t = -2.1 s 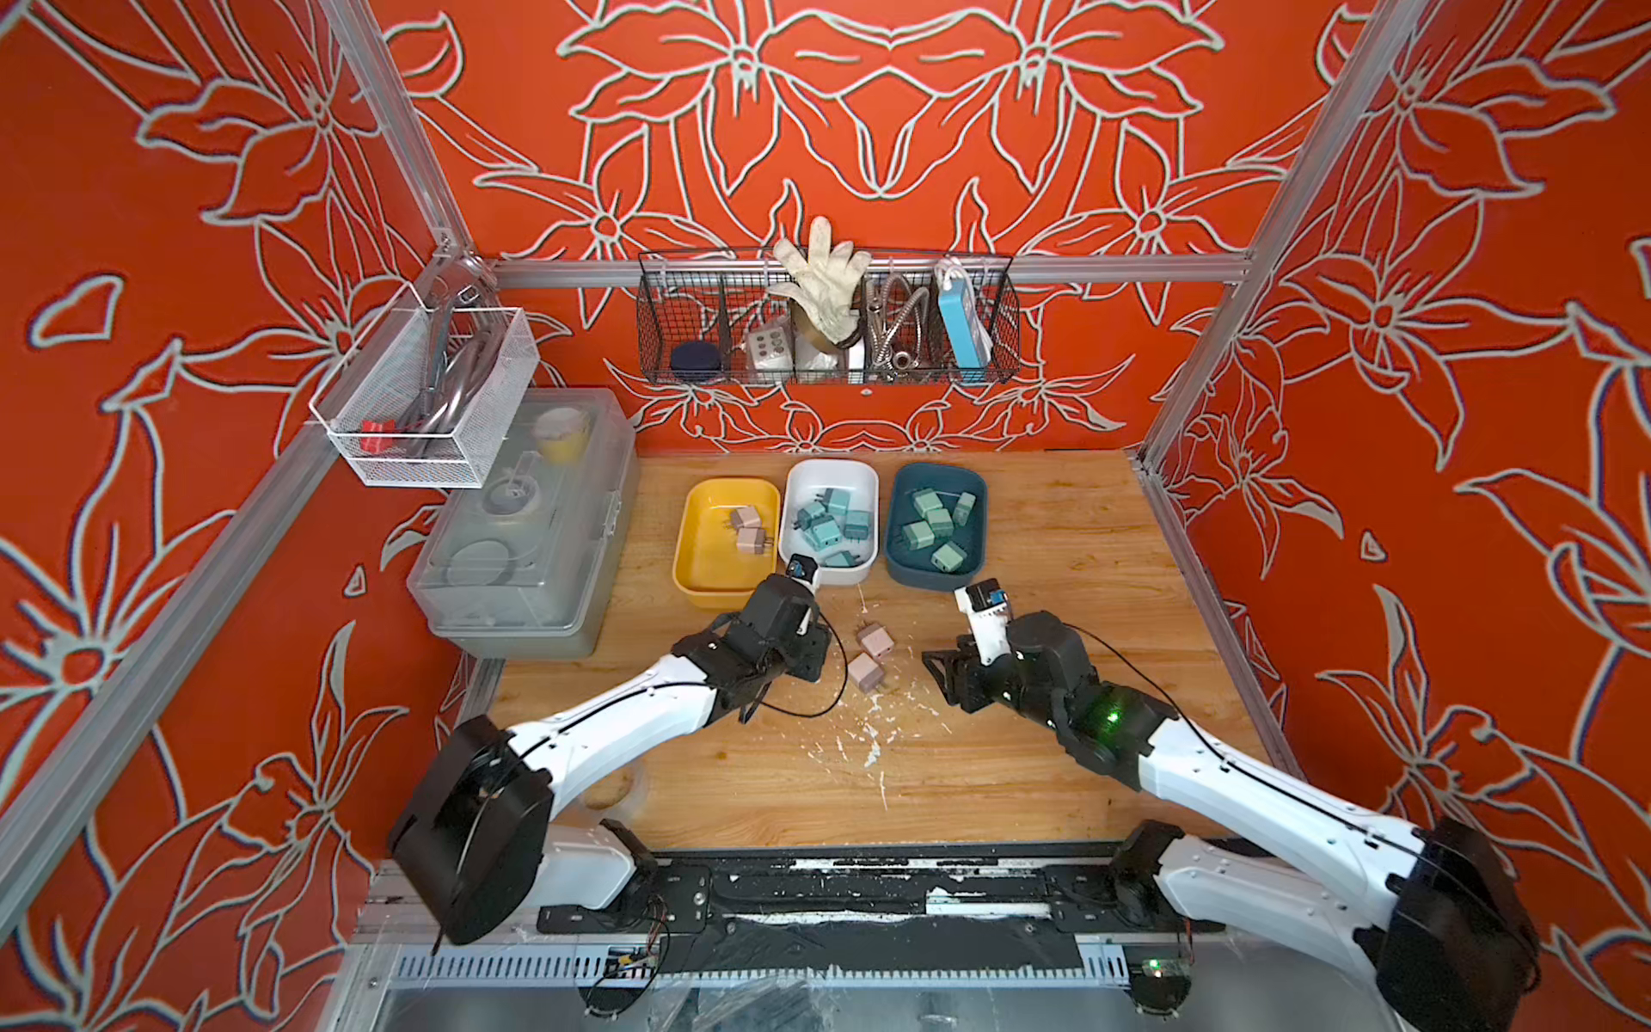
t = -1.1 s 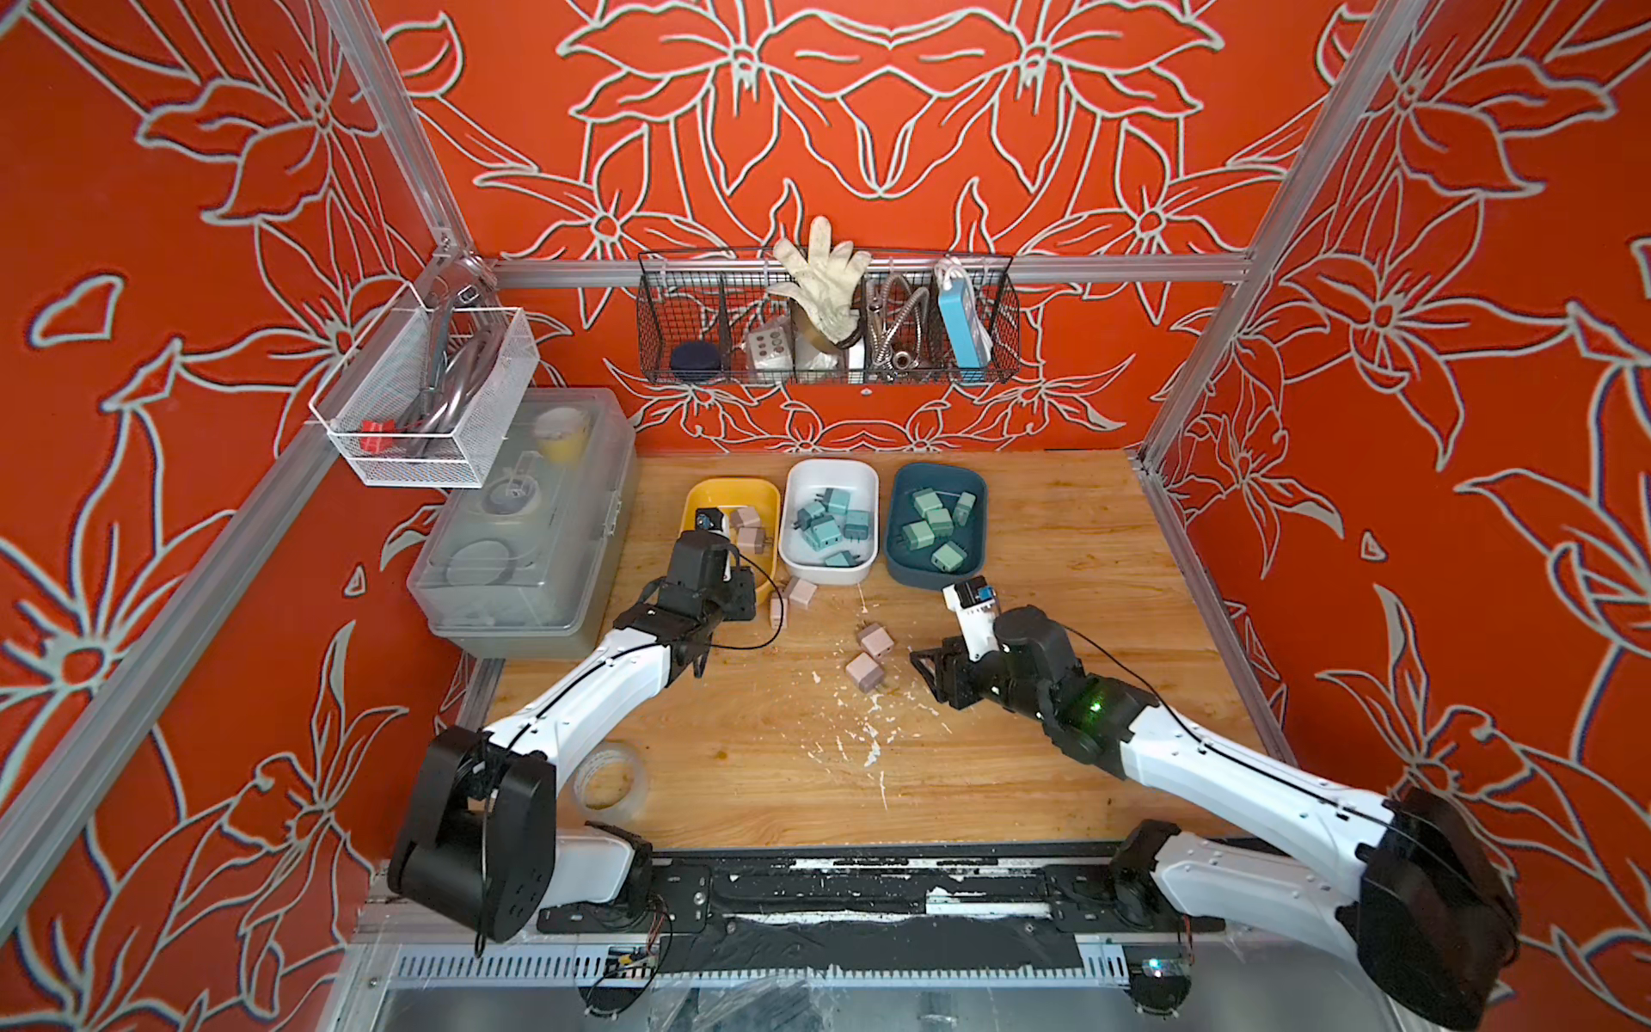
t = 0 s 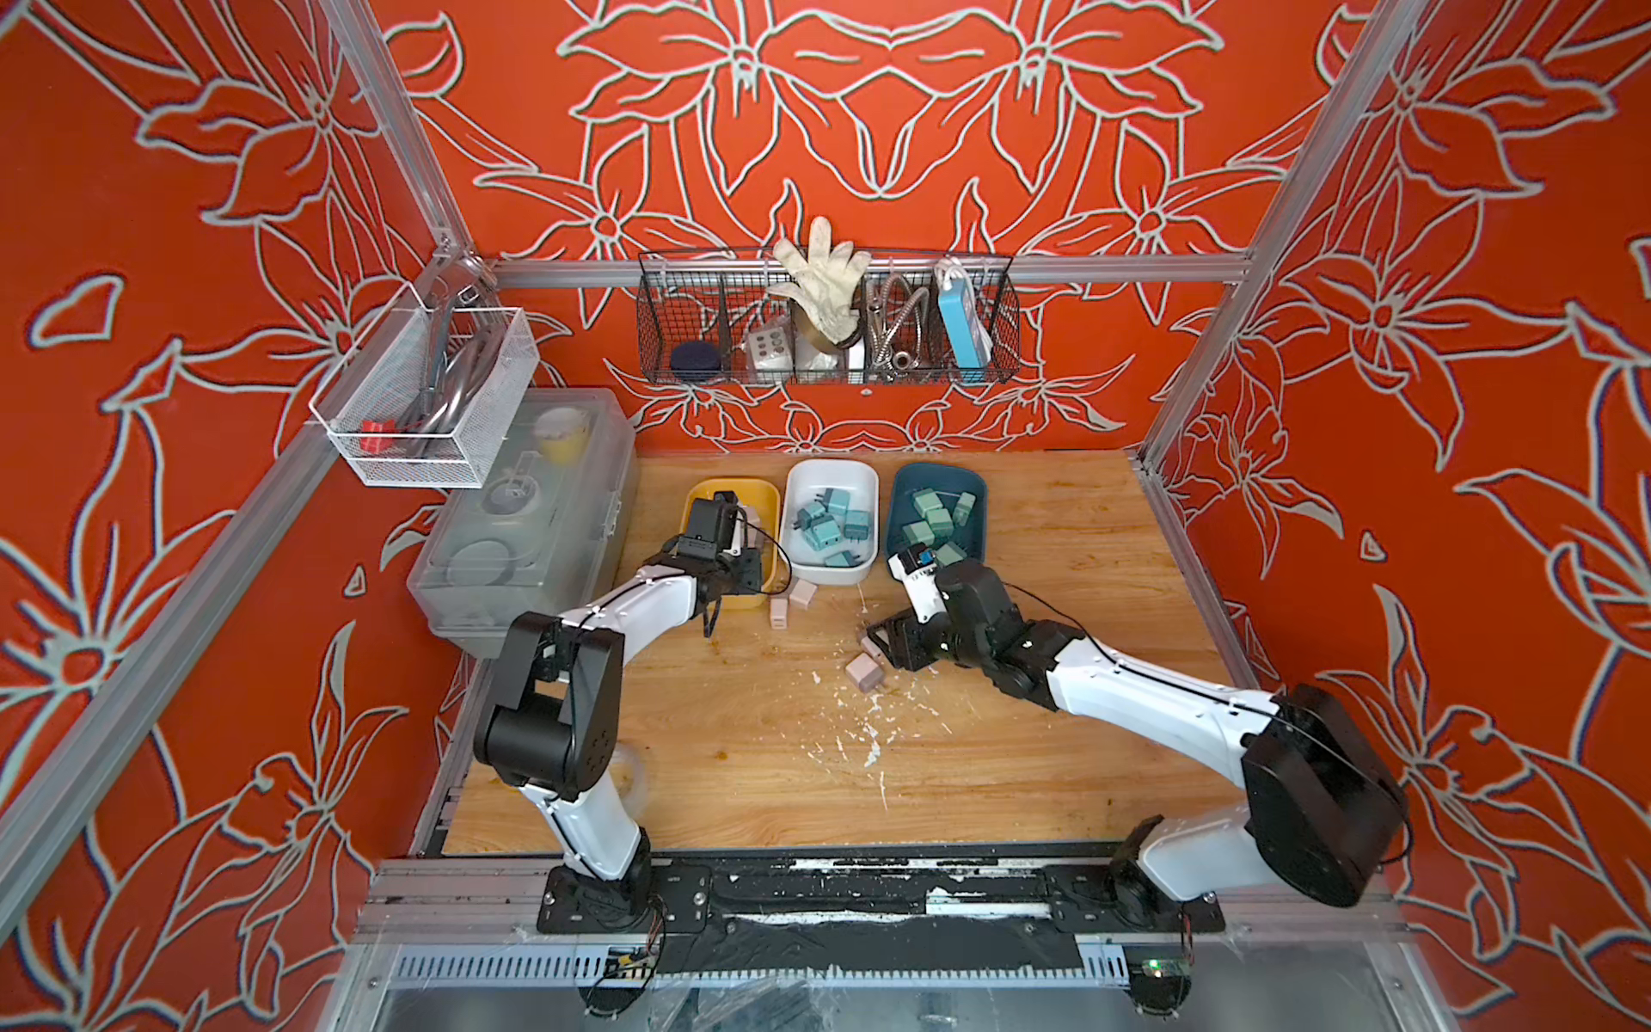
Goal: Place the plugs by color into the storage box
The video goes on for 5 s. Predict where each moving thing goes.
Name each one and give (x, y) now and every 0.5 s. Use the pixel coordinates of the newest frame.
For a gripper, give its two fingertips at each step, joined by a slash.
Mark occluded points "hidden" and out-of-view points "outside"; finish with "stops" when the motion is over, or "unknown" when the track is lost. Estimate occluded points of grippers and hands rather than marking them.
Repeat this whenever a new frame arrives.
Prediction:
robot's left gripper: (731, 567)/(758, 567) (731, 558)/(770, 558) (733, 565)/(772, 565) (723, 573)/(763, 574) (704, 583)/(748, 581) (764, 630)/(806, 636) (774, 654)/(816, 663) (781, 677)/(820, 686) (795, 676)/(834, 686) (833, 664)/(871, 674) (850, 661)/(888, 672)
robot's right gripper: (868, 632)/(897, 619) (865, 635)/(895, 621) (860, 637)/(889, 623) (859, 638)/(887, 625) (877, 644)/(905, 632) (905, 656)/(937, 638) (898, 641)/(931, 623) (902, 654)/(935, 639) (925, 661)/(960, 641) (944, 665)/(980, 643) (936, 673)/(971, 651)

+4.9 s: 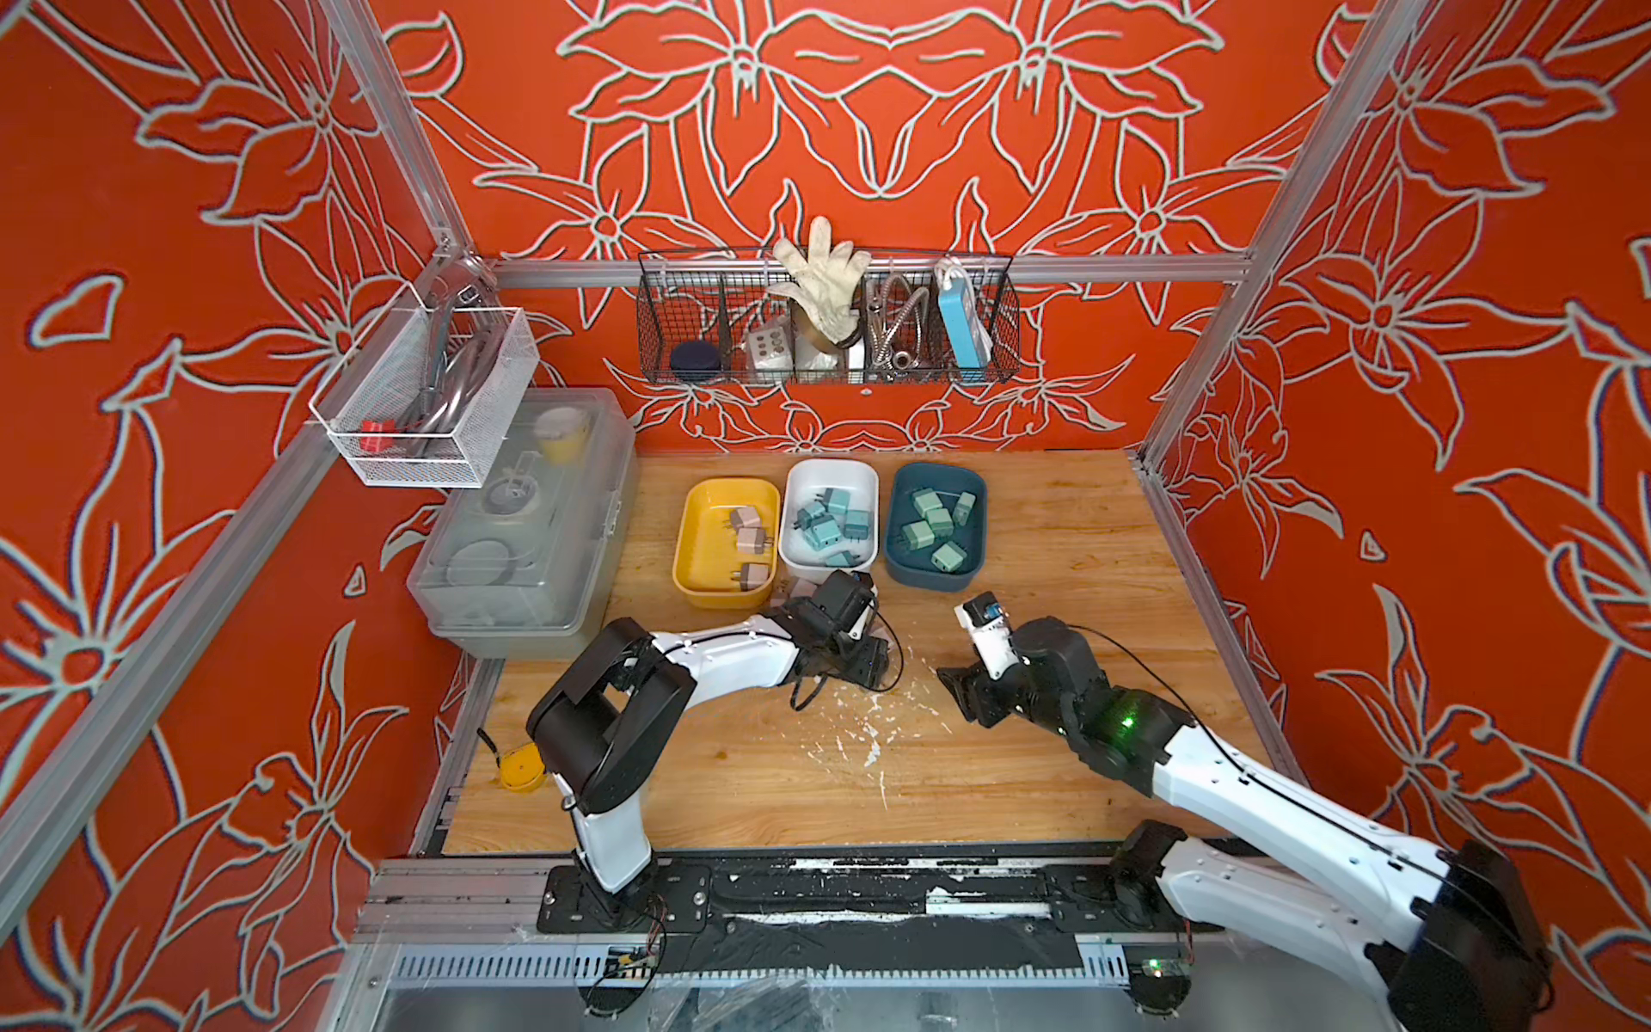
robot's left gripper: (850, 656)/(887, 666) (853, 669)/(891, 682) (858, 670)/(885, 681) (849, 674)/(875, 684) (834, 632)/(861, 640) (775, 580)/(801, 579) (735, 554)/(760, 549) (714, 553)/(738, 547) (706, 552)/(737, 543) (703, 553)/(734, 543) (742, 574)/(772, 569)
robot's right gripper: (940, 672)/(975, 649) (930, 679)/(964, 657) (927, 679)/(960, 656) (927, 678)/(961, 656) (912, 664)/(946, 644) (881, 632)/(913, 617) (867, 620)/(898, 607) (856, 612)/(887, 600) (854, 614)/(885, 601) (862, 613)/(893, 600) (884, 624)/(915, 610)

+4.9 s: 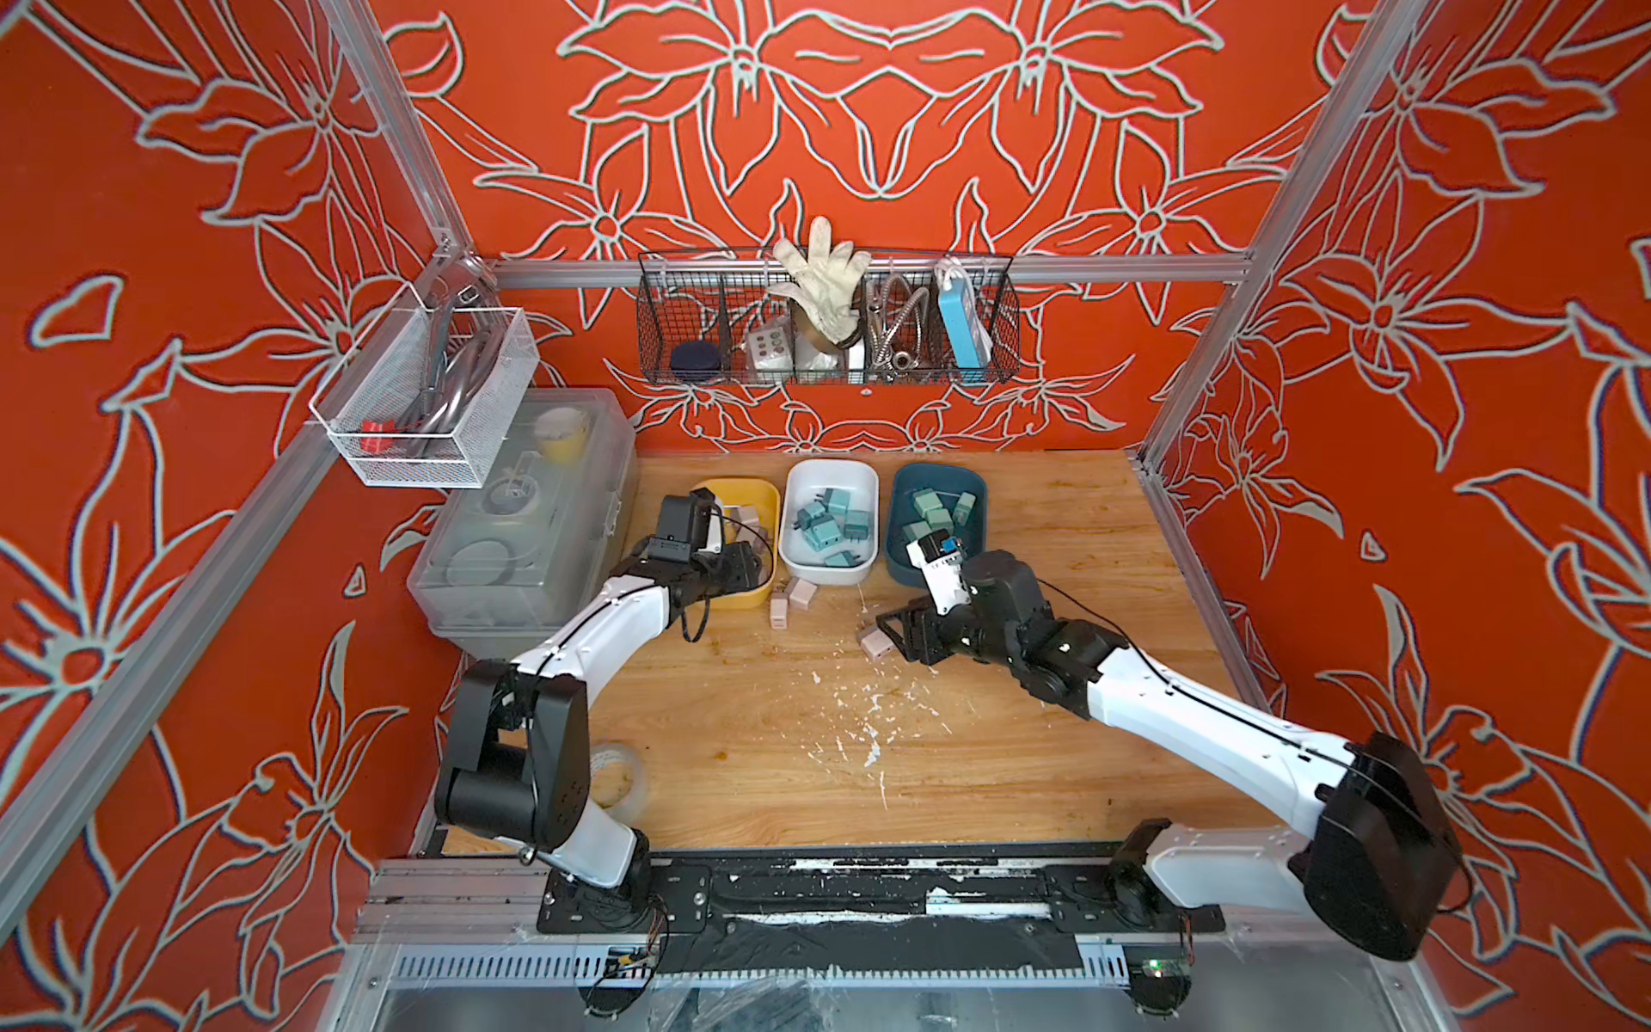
robot's left gripper: (730, 571)/(760, 564) (767, 591)/(797, 590) (817, 627)/(847, 636) (845, 639)/(873, 656) (850, 628)/(879, 646) (857, 632)/(887, 651) (861, 637)/(888, 654) (864, 635)/(887, 651) (860, 637)/(882, 652) (849, 627)/(872, 641) (795, 592)/(821, 599)
robot's right gripper: (877, 621)/(908, 607) (901, 639)/(934, 624) (939, 645)/(977, 624) (935, 671)/(970, 650) (938, 669)/(971, 648) (937, 671)/(971, 653) (938, 672)/(971, 654) (938, 673)/(972, 654) (939, 673)/(972, 655) (933, 678)/(966, 660) (897, 647)/(924, 638)

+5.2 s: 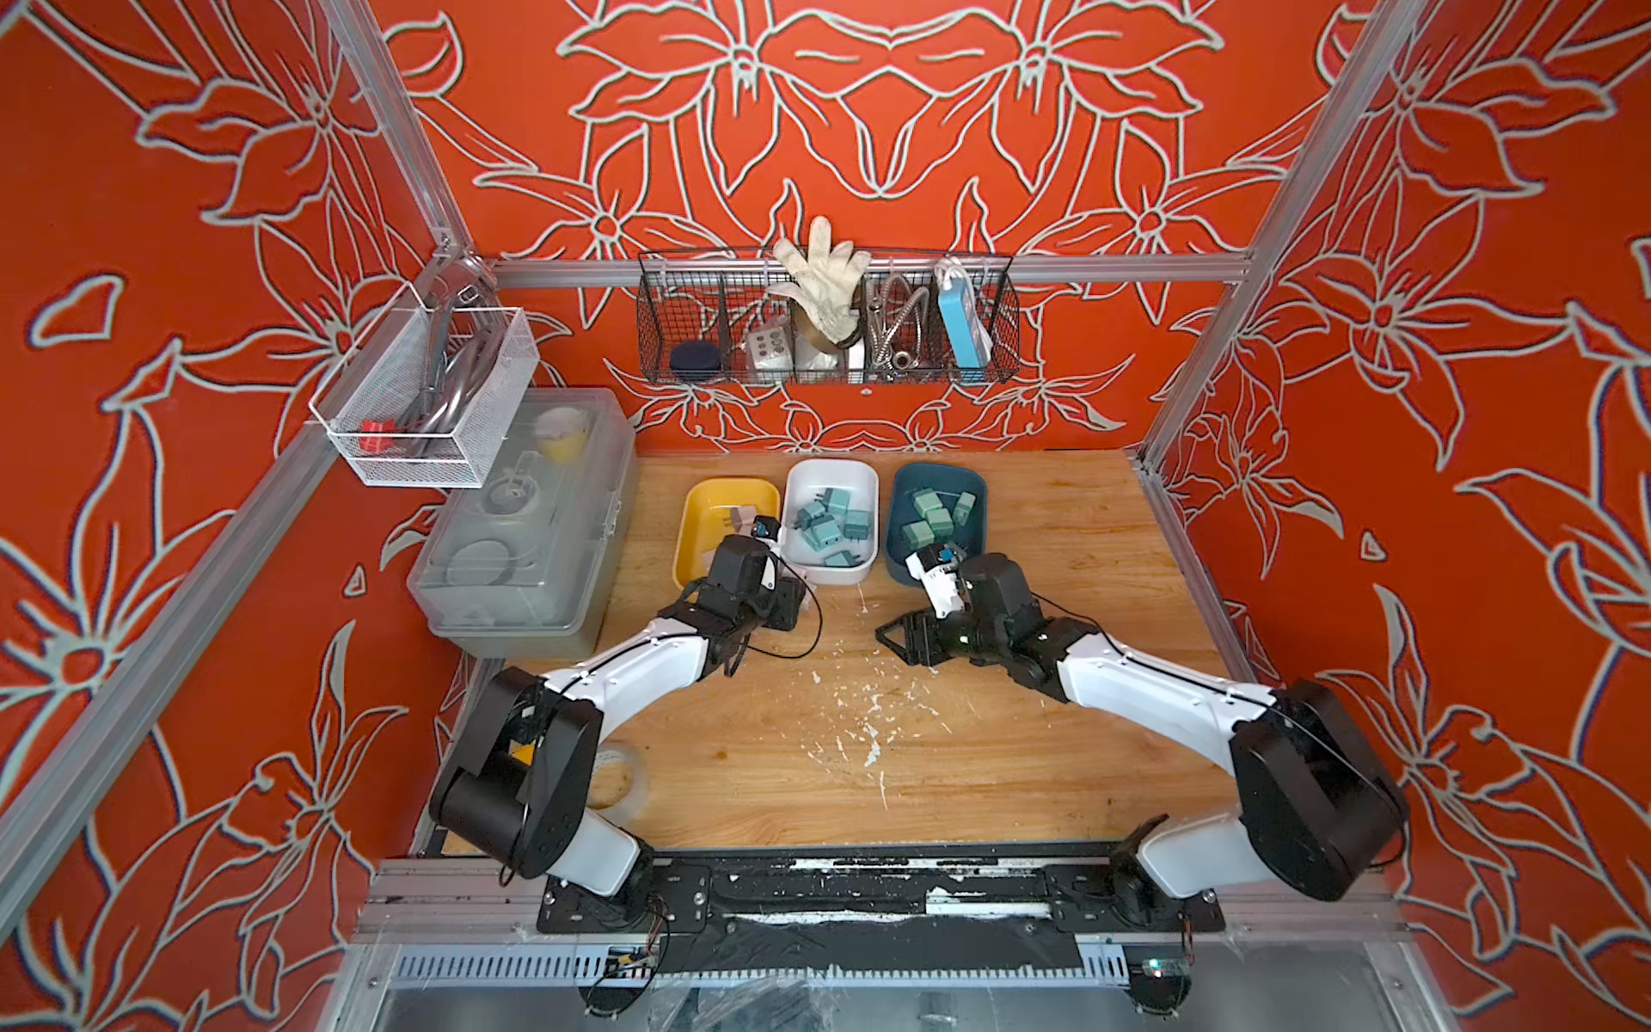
robot's left gripper: (777, 586)/(803, 590) (744, 570)/(770, 571) (716, 554)/(740, 550) (707, 541)/(740, 532) (707, 542)/(740, 533) (707, 555)/(740, 546) (717, 572)/(752, 566) (743, 595)/(781, 597) (765, 637)/(803, 644) (773, 661)/(806, 666) (766, 645)/(797, 648)
robot's right gripper: (876, 634)/(902, 626) (835, 607)/(860, 599) (805, 597)/(829, 586) (806, 602)/(830, 592) (805, 603)/(830, 592) (806, 605)/(830, 594) (822, 619)/(846, 606) (864, 647)/(890, 632) (888, 667)/(915, 653) stops

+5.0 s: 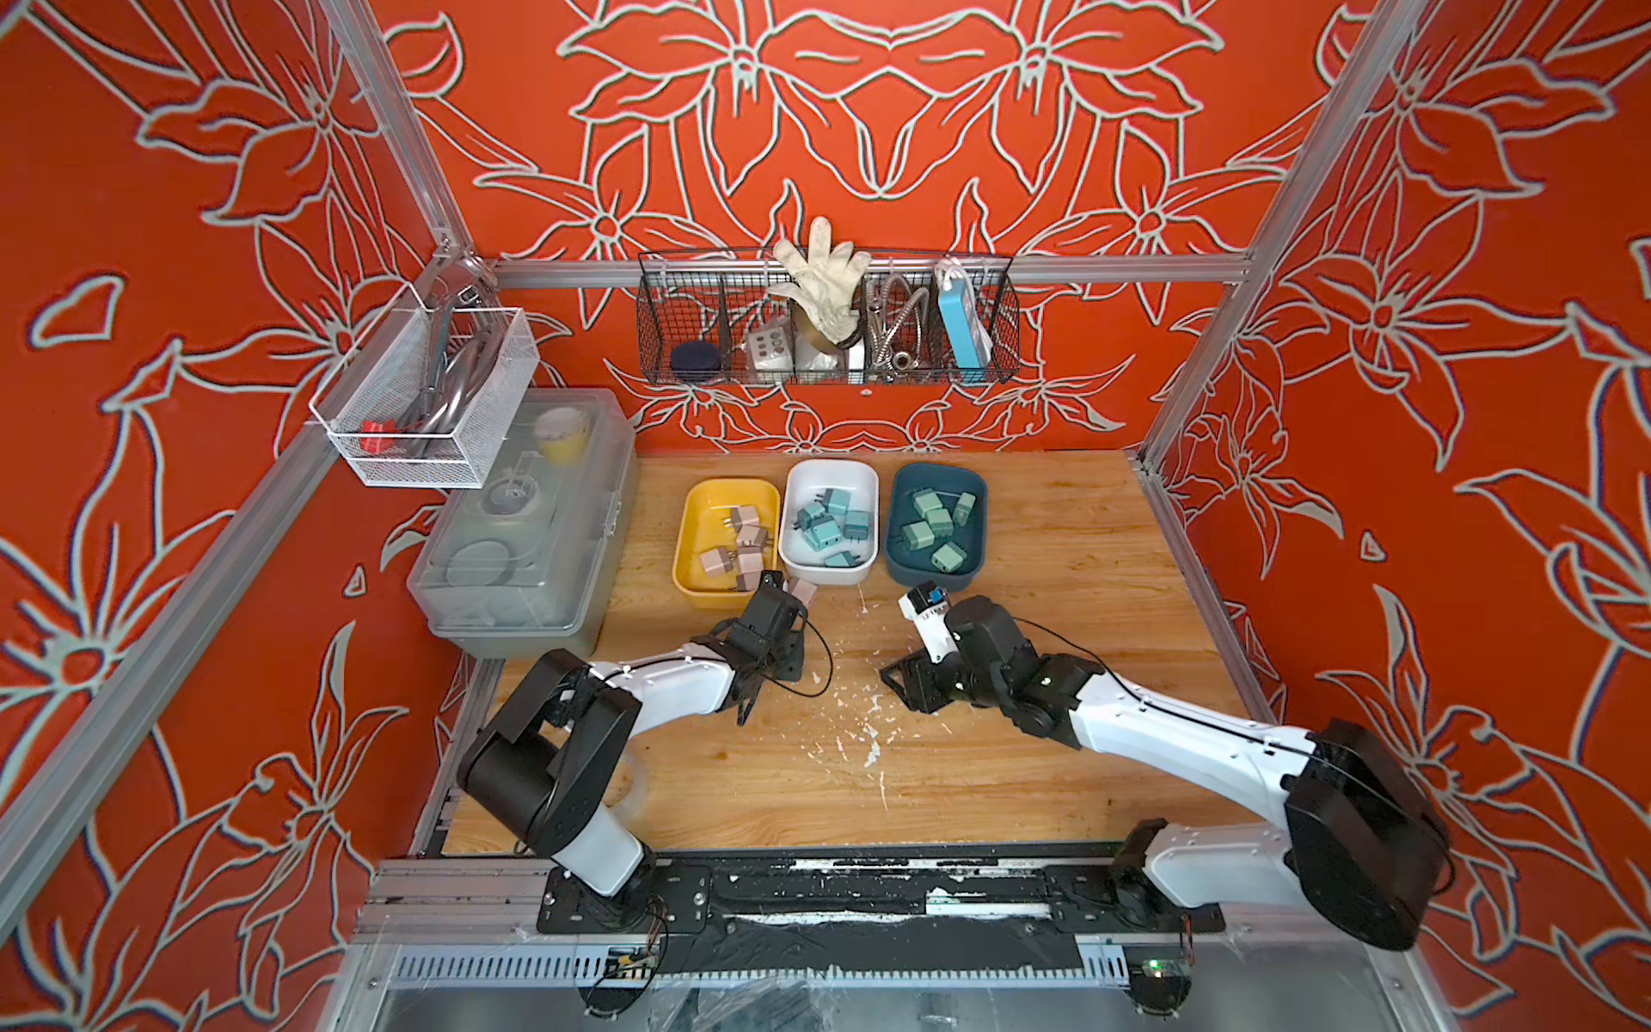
robot's left gripper: (766, 643)/(796, 646) (764, 617)/(792, 618) (769, 617)/(789, 617) (774, 618)/(790, 619) (772, 626)/(787, 626) (771, 623)/(787, 624) (760, 640)/(775, 641) (737, 612)/(753, 612) (718, 572)/(733, 570) (699, 535)/(731, 531) (694, 555)/(727, 550)
robot's right gripper: (881, 675)/(908, 662) (877, 671)/(904, 658) (873, 668)/(900, 654) (873, 668)/(899, 654) (872, 666)/(899, 653) (872, 665)/(899, 651) (864, 665)/(889, 652) (849, 643)/(875, 629) (822, 615)/(849, 598) stops

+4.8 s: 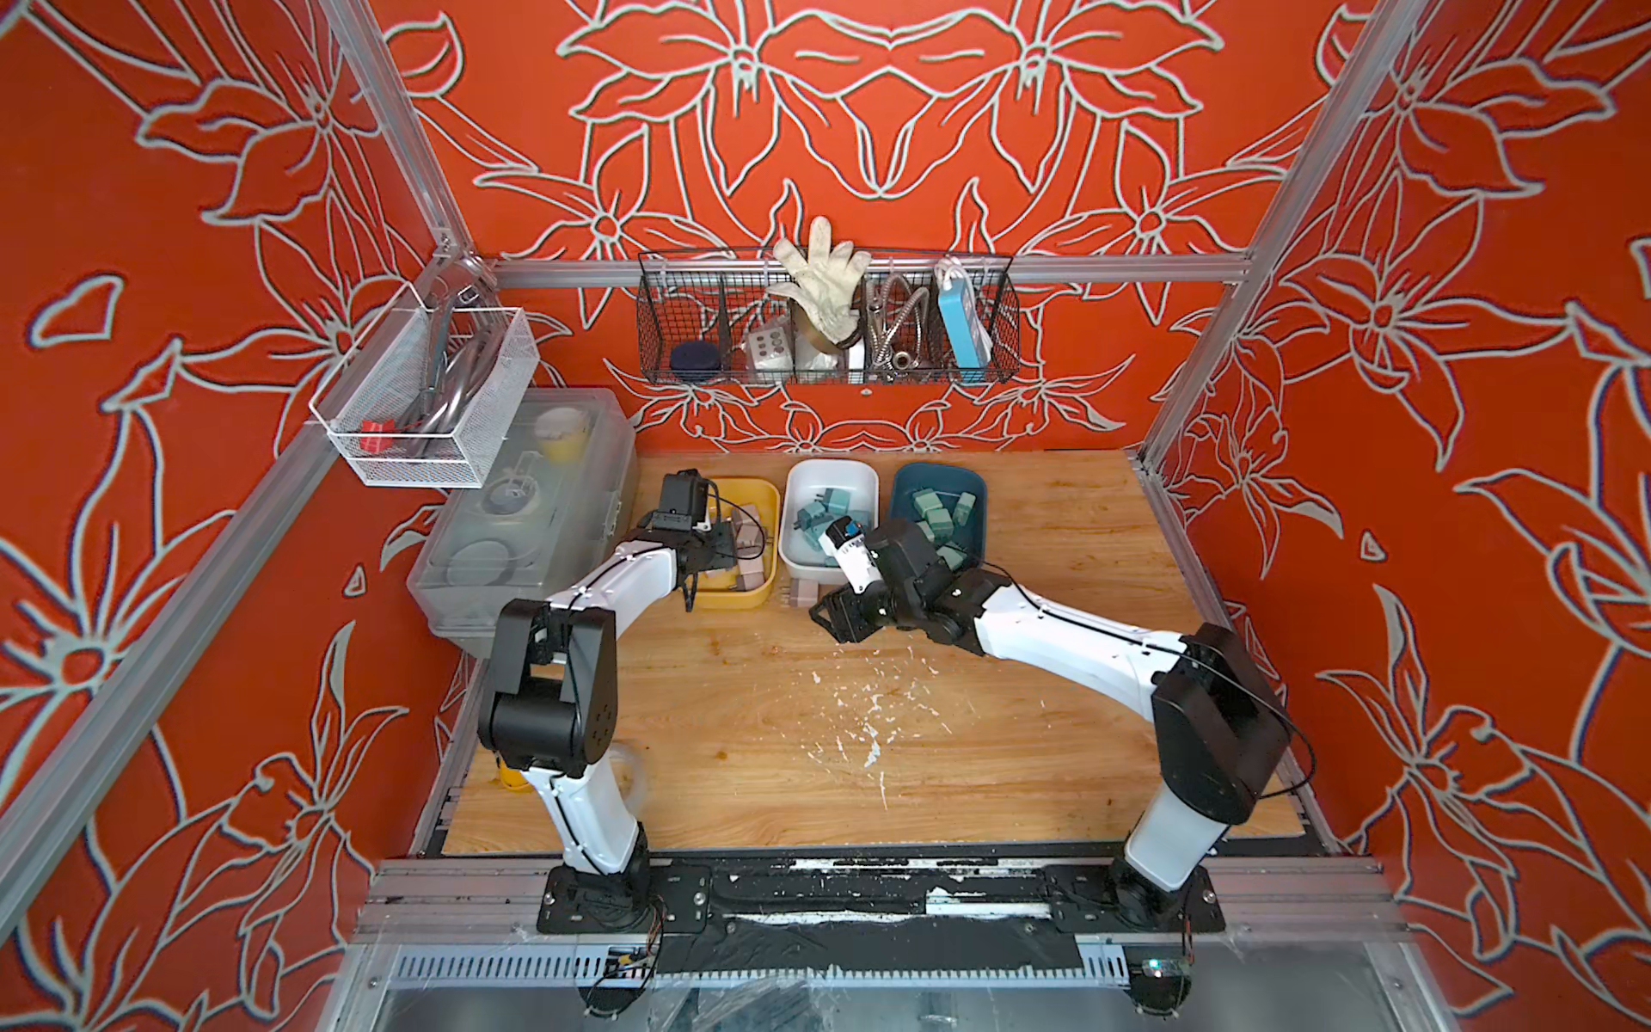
robot's left gripper: (695, 548)/(729, 543) (710, 577)/(743, 572) (750, 584)/(783, 584) (779, 590)/(810, 593) (791, 584)/(822, 587) (787, 586)/(819, 590) (790, 588)/(819, 591) (795, 595)/(820, 598) (801, 594)/(827, 597) (804, 583)/(831, 587) (752, 560)/(778, 559)
robot's right gripper: (811, 615)/(838, 598) (823, 621)/(851, 607) (844, 629)/(872, 614) (866, 634)/(896, 618) (870, 636)/(902, 616) (872, 635)/(904, 615) (871, 638)/(904, 617) (871, 637)/(904, 617) (879, 638)/(911, 620) (882, 638)/(913, 620) (870, 640)/(900, 623)

